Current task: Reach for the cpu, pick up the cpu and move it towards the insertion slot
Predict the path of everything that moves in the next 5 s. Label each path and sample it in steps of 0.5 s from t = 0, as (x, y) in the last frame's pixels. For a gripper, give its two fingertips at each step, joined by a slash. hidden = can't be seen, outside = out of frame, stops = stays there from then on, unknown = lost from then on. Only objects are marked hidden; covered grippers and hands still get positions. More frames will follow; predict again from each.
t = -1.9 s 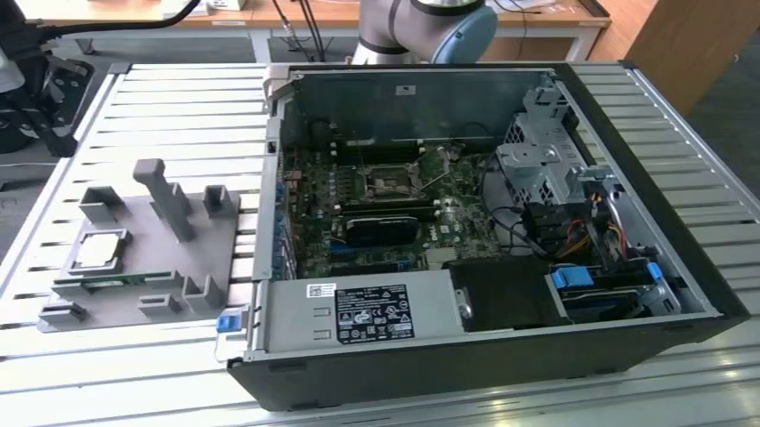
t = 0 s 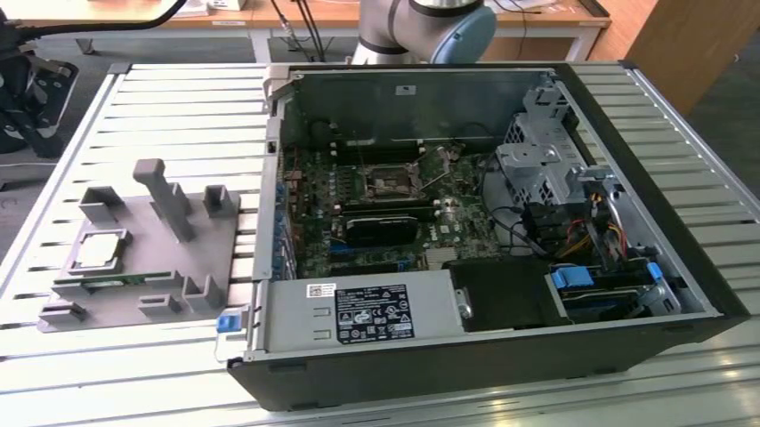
gripper: (58, 147)/(58, 147) (56, 147)/(55, 147) (54, 148)/(53, 148) (51, 148)/(50, 148) (48, 148)/(47, 148) (47, 150)/(46, 150) (45, 157)/(45, 157) (46, 161)/(45, 161) (46, 166)/(45, 166) (49, 172)/(47, 172) (62, 177)/(38, 179)

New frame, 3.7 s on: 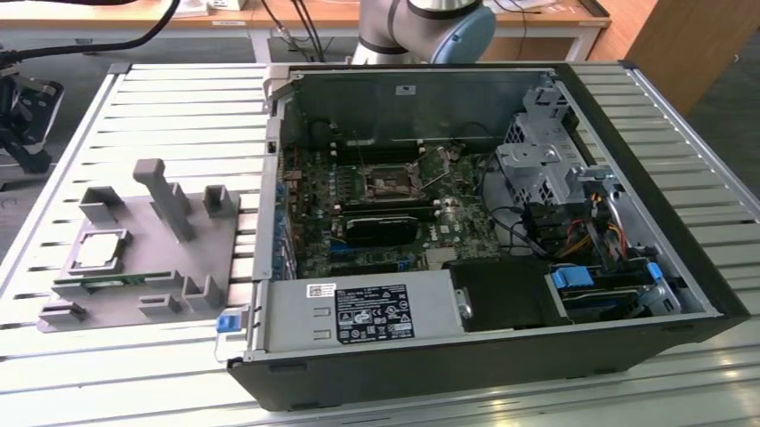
gripper: (46, 163)/(45, 163) (46, 168)/(46, 168) (55, 174)/(44, 175) (66, 178)/(36, 180) (76, 183)/(31, 185) (78, 188)/(34, 191) (80, 195)/(36, 198) (83, 201)/(40, 203) (88, 206)/(44, 208) (93, 209)/(44, 212) (96, 212)/(47, 215)

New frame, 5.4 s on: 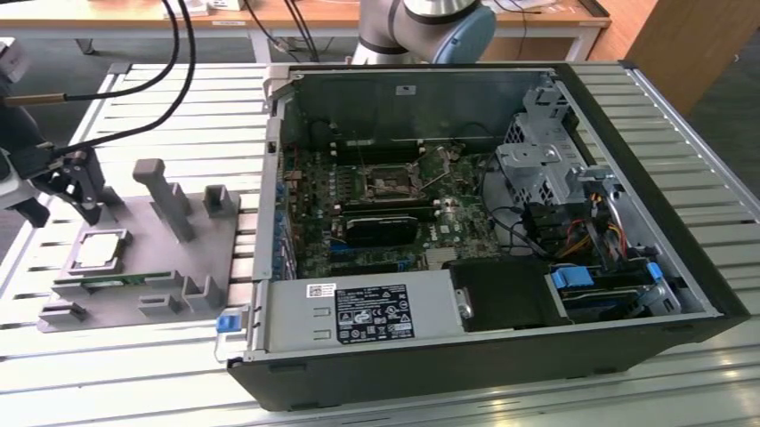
gripper: (98, 214)/(50, 217) (100, 218)/(53, 221) (103, 223)/(57, 226) (105, 228)/(60, 230) (108, 232)/(63, 235) (110, 236)/(66, 239) (113, 238)/(68, 241) (118, 238)/(63, 242) stops

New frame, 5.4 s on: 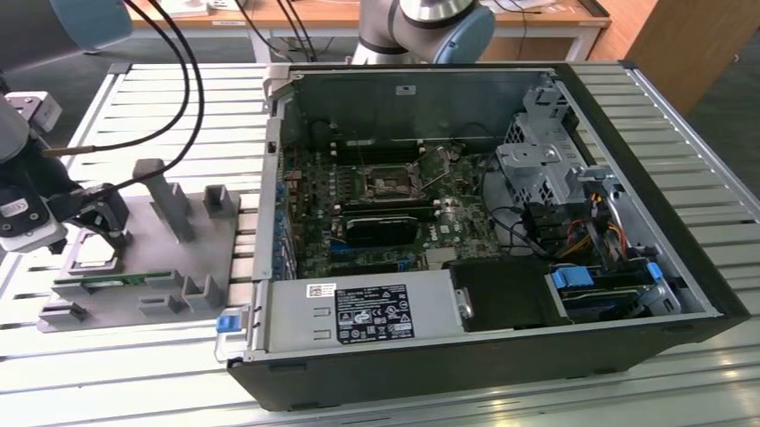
gripper: (121, 241)/(68, 245) (122, 241)/(68, 245) (123, 242)/(71, 246) (125, 242)/(73, 245) (126, 242)/(74, 246) (126, 243)/(75, 247) (125, 243)/(74, 246) (126, 244)/(76, 248) (124, 246)/(80, 249) stops

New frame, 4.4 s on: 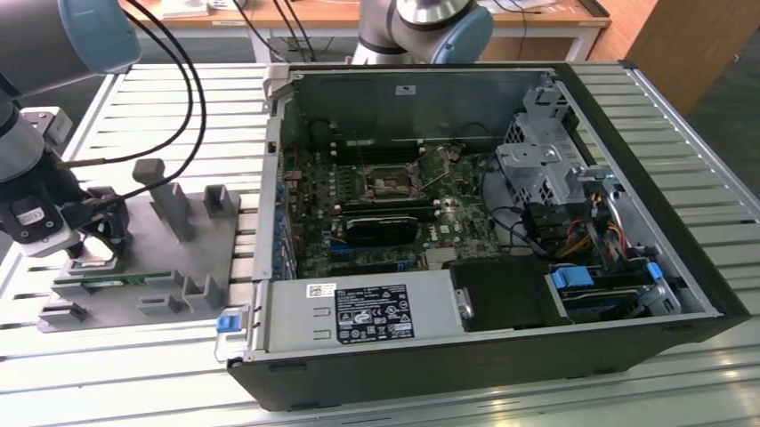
silver CPU: (99, 249) (99, 249) (98, 248) (96, 246) (94, 243) (92, 241) (90, 239) (87, 238) (84, 235) (81, 233) (78, 231)
gripper: (122, 247)/(85, 250) (122, 247)/(85, 250) (121, 247)/(86, 250) (119, 245)/(84, 247) (117, 242)/(81, 245) (115, 239)/(78, 242) (114, 238)/(77, 240) (111, 236)/(75, 238) (109, 233)/(72, 236) (108, 231)/(70, 233) (106, 229)/(68, 231)

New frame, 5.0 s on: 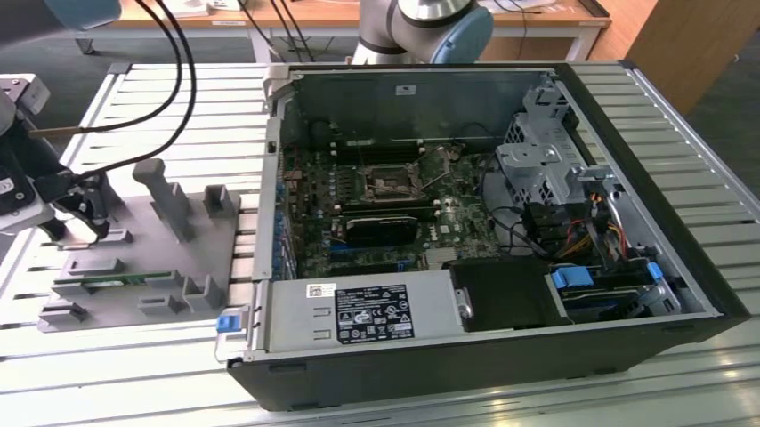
silver CPU: (78, 231) (77, 229) (74, 227) (72, 225) (70, 222) (68, 220) (66, 218) (63, 215) (59, 211) (56, 208) (53, 205)
gripper: (106, 229)/(68, 231) (104, 227)/(65, 229) (102, 224)/(63, 227) (100, 222)/(61, 225) (98, 220)/(59, 223) (96, 218)/(57, 220) (94, 216)/(55, 218) (92, 212)/(51, 215) (89, 209)/(48, 212) (86, 206)/(45, 208) (83, 202)/(42, 205)

